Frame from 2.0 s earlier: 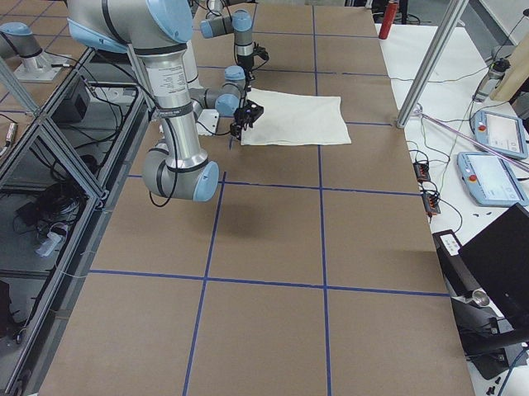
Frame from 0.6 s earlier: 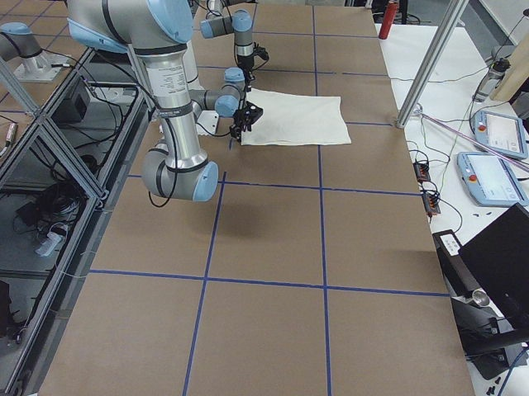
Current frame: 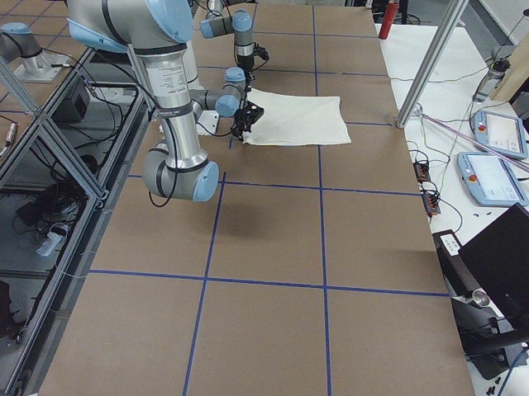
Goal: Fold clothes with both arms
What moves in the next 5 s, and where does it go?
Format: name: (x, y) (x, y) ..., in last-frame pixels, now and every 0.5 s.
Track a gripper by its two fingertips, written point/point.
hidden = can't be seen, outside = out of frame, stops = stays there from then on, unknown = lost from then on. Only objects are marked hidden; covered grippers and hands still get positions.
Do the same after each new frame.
cream cloth garment: (295, 119) (296, 119) (297, 118) (291, 117) (278, 114) (281, 114) (289, 114) (296, 115) (303, 116) (308, 117) (309, 117)
robot's left gripper: (249, 91)/(249, 91) (249, 91)/(249, 91) (249, 91)/(249, 91) (239, 85)/(239, 85) (226, 76)/(227, 76) (246, 71)/(247, 71) (280, 75)/(280, 76) (299, 83)/(300, 84) (305, 82)/(305, 82) (307, 84)/(308, 85) (314, 76)/(321, 81)
robot's right gripper: (249, 133)/(242, 140) (249, 133)/(249, 134) (251, 129)/(250, 130) (242, 121)/(242, 121) (232, 109)/(231, 110) (258, 105)/(258, 105) (293, 112)/(292, 112) (309, 115)/(308, 116) (318, 112)/(318, 112) (326, 115)/(325, 117) (339, 103)/(331, 114)

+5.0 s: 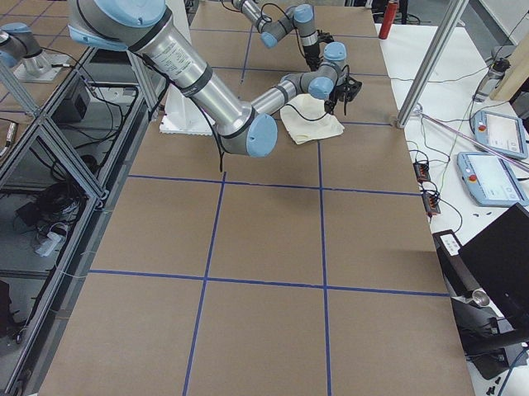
robot's left gripper: (315, 75)/(322, 80) (308, 80)/(315, 82) (293, 90)/(300, 91) (287, 94)/(294, 96) (277, 99)/(284, 100) (260, 107)/(265, 108) (257, 98)/(261, 99) (271, 62)/(272, 64) (296, 18)/(293, 24) outside outside
robot's right gripper: (340, 102)/(331, 114) (345, 99)/(336, 113) (348, 99)/(340, 114) (349, 100)/(341, 115) (350, 100)/(342, 115) (354, 100)/(346, 115) (352, 105)/(345, 120) (339, 132)/(336, 149) (323, 179)/(327, 200) (289, 224)/(295, 251) (262, 252)/(266, 281)

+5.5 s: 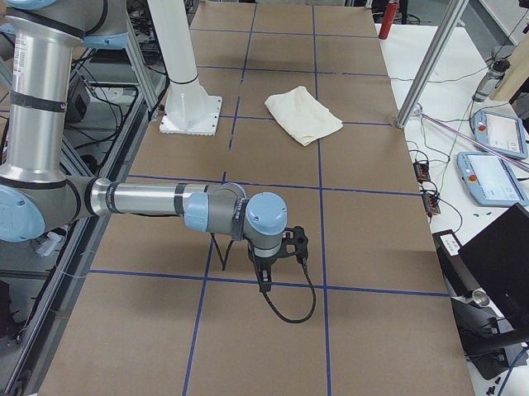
robot's right gripper: (260, 254)/(263, 284) (259, 254)/(261, 284) (261, 253)/(262, 283) (262, 251)/(263, 281) (261, 255)/(262, 285) (271, 252)/(270, 281) (273, 246)/(274, 275) (275, 244)/(276, 272) (277, 241)/(280, 269) (280, 241)/(281, 269) (278, 248)/(277, 276)

